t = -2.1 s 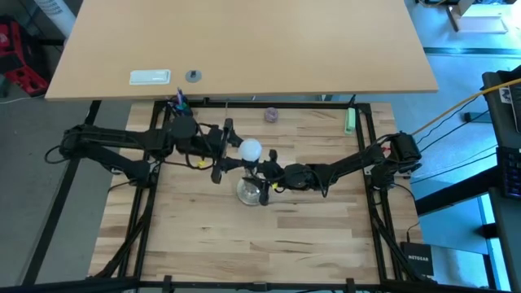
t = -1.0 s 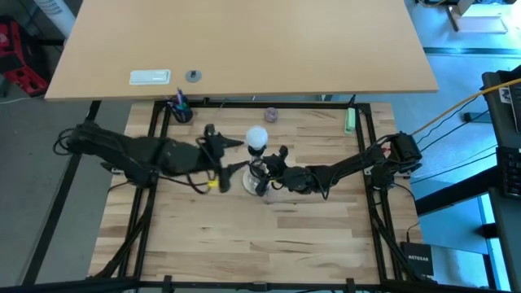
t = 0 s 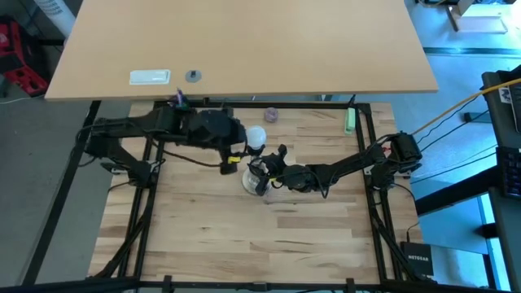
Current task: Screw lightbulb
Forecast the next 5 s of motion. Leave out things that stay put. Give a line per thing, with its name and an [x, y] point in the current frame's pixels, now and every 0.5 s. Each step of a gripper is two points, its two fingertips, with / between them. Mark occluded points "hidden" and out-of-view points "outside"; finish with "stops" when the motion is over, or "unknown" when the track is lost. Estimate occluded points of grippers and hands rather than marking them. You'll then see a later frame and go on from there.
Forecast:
robot's left gripper: [248, 135]/[249, 153] [260, 141]/[261, 160] [257, 140]/[258, 153] [261, 134]/[267, 144] [251, 138]/[255, 155] [252, 139]/[254, 156] [251, 159]/[250, 178] [250, 135]/[253, 153] [251, 159]/[250, 178] [247, 133]/[252, 151] [250, 163]/[249, 182]

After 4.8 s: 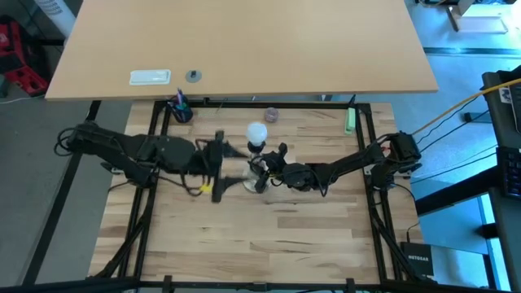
robot's left gripper: [251, 156]/[252, 175] [237, 124]/[245, 141] [250, 161]/[248, 181] [241, 125]/[248, 143] [249, 161]/[246, 181] [242, 128]/[247, 145] [246, 151]/[247, 170] [250, 147]/[250, 165] [246, 137]/[249, 155] [243, 129]/[247, 147] [241, 132]/[243, 149]

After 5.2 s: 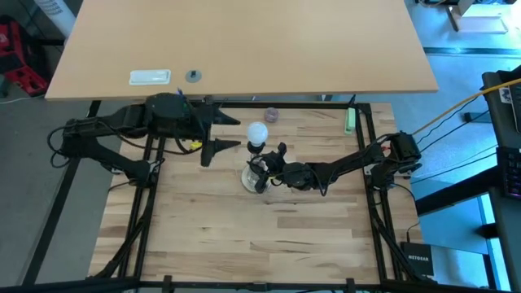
robot's left gripper: [240, 124]/[241, 143] [246, 131]/[247, 148] [246, 151]/[244, 170] [247, 130]/[250, 148] [250, 164]/[247, 182] [245, 131]/[250, 149] [252, 161]/[253, 180] [238, 132]/[244, 150] [249, 163]/[247, 182] [245, 147]/[245, 167] [229, 128]/[231, 148]

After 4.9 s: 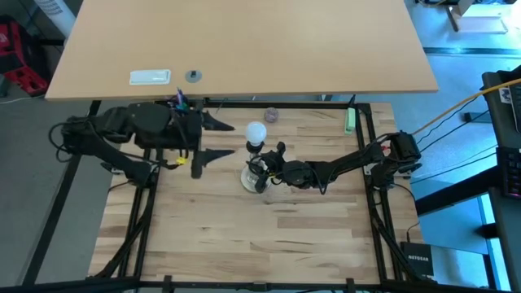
robot's left gripper: [235, 129]/[235, 150] [242, 126]/[240, 143] [253, 122]/[246, 142] [261, 126]/[258, 144] [254, 118]/[262, 132] [254, 121]/[261, 139] [244, 112]/[247, 134] [254, 114]/[256, 135] [254, 123]/[254, 143] [248, 129]/[257, 141] [247, 127]/[255, 142]

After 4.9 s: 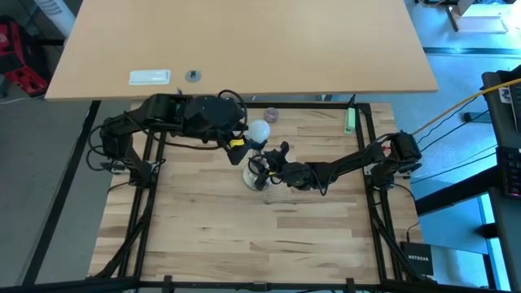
robot's left gripper: [247, 128]/[256, 143] [243, 125]/[250, 141] [244, 117]/[252, 134] [254, 111]/[260, 130] [251, 120]/[257, 140] [254, 121]/[258, 134] [250, 121]/[254, 133] [252, 123]/[255, 136] [254, 120]/[258, 138] [231, 96]/[238, 118] [228, 121]/[235, 140]
robot's right gripper: [251, 157]/[255, 151] [251, 157]/[255, 151] [251, 158]/[255, 152] [250, 158]/[255, 153] [250, 158]/[255, 153] [250, 159]/[254, 153] [250, 159]/[254, 153] [248, 161]/[256, 149] [255, 163]/[264, 147] [266, 157]/[276, 143] [293, 161]/[300, 144]

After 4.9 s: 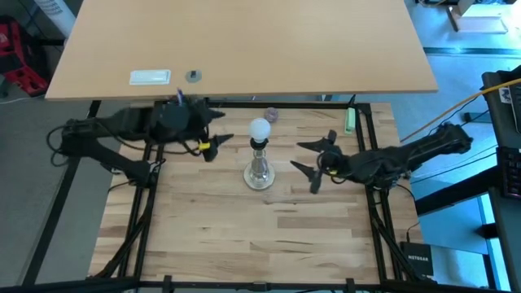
white light bulb: [260, 130] [260, 130] [260, 130] [260, 132] [260, 134] [260, 136] [268, 161] [270, 166] [268, 149] [268, 133] [268, 127]
clear lamp stand with black socket: [259, 166] [259, 166] [259, 166] [259, 167] [260, 170] [260, 172] [253, 190] [253, 197] [255, 186] [255, 174] [253, 169]
robot's left gripper: [224, 115]/[232, 134] [236, 140]/[243, 157] [253, 151]/[260, 166] [261, 151]/[266, 162] [263, 154]/[265, 160] [263, 156]/[265, 161] [262, 188]/[260, 195] [261, 193]/[258, 200] [265, 167]/[265, 174] [261, 157]/[263, 164] [261, 196]/[257, 203]
robot's right gripper: [290, 160]/[297, 144] [294, 161]/[300, 144] [287, 164]/[293, 148] [282, 157]/[289, 141] [262, 141]/[270, 125] [252, 136]/[259, 125] [261, 181]/[256, 170] [261, 184]/[255, 174] [263, 156]/[266, 132] [253, 134]/[261, 120] [273, 199]/[265, 189]

